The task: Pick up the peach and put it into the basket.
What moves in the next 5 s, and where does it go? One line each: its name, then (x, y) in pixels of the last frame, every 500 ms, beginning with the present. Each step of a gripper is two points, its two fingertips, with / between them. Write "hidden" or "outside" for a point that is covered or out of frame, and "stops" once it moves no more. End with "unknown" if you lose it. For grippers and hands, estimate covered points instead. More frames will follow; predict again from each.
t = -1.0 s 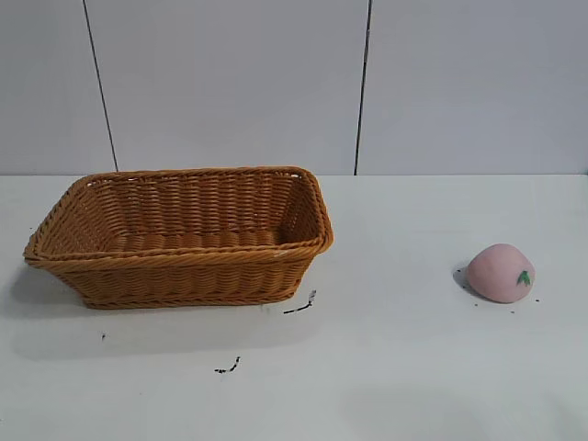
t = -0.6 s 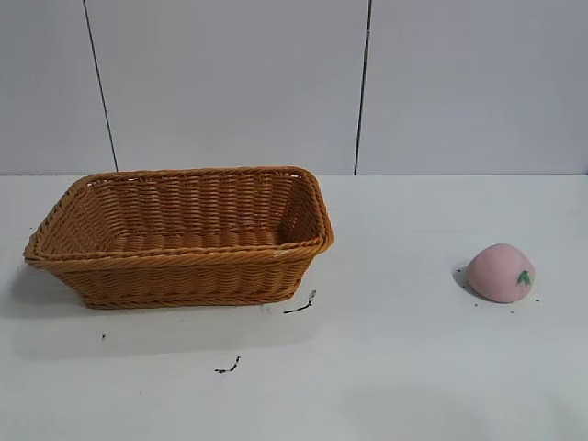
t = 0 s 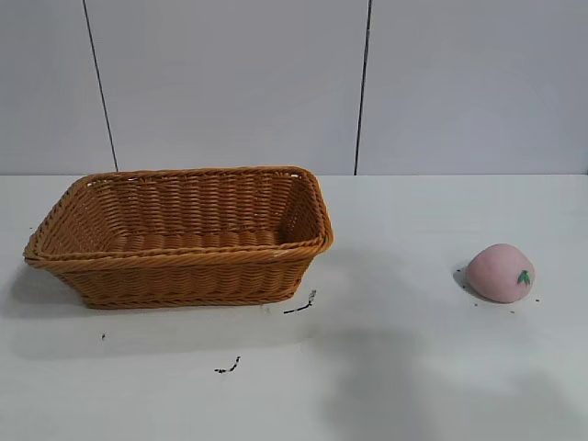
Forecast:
pink peach: (501, 273) (501, 273) (501, 273) (501, 273) (501, 270) (506, 212) (469, 95) (336, 55) (210, 157) (208, 228) (198, 244)
black gripper: outside (531, 163)/(586, 160) (474, 235)/(563, 231) (459, 272)/(544, 269) (469, 278)/(538, 272) (498, 222)/(527, 206) (459, 107)/(489, 87) (325, 67)/(356, 44) (203, 170)/(229, 150) (192, 238)/(229, 217) (184, 171)/(263, 155)

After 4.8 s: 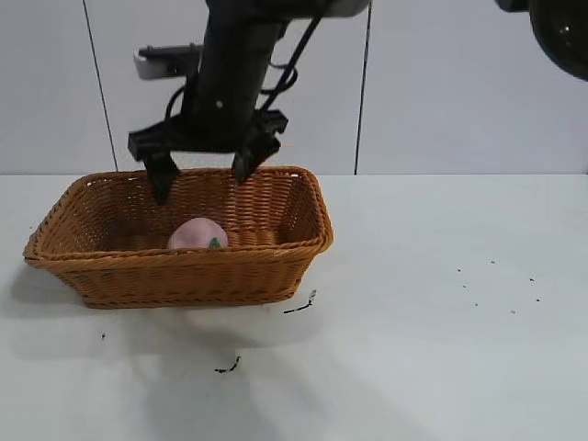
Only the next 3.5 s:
black gripper: (161, 204)/(240, 184) (233, 100)/(312, 93) (420, 87)/(496, 83) (467, 62)/(549, 61) outside outside outside outside

